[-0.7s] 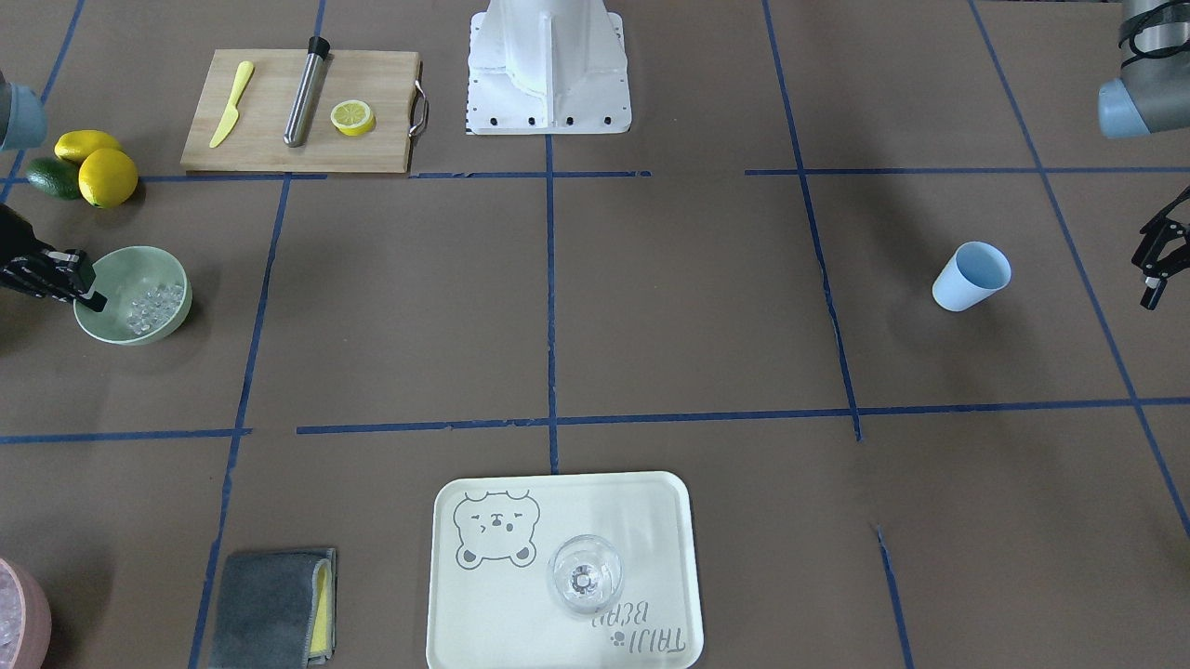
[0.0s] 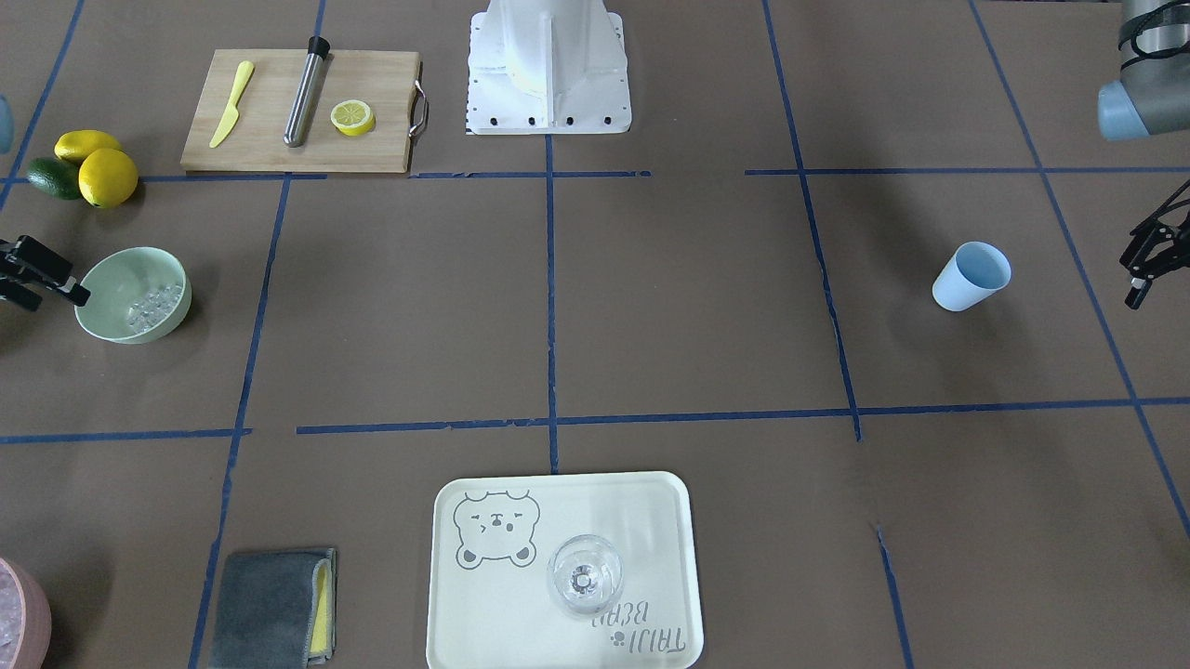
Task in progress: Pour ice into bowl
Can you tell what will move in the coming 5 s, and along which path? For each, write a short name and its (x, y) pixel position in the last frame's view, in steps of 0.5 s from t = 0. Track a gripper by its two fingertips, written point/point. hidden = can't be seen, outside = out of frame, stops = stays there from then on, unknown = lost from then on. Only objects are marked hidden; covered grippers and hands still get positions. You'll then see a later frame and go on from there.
robot's left gripper: outside/(1136, 308) outside/(1161, 295) outside outside outside outside outside outside outside outside outside
robot's right gripper: (79, 301)/(37, 305) (0, 304)/outside outside outside outside outside outside outside stops

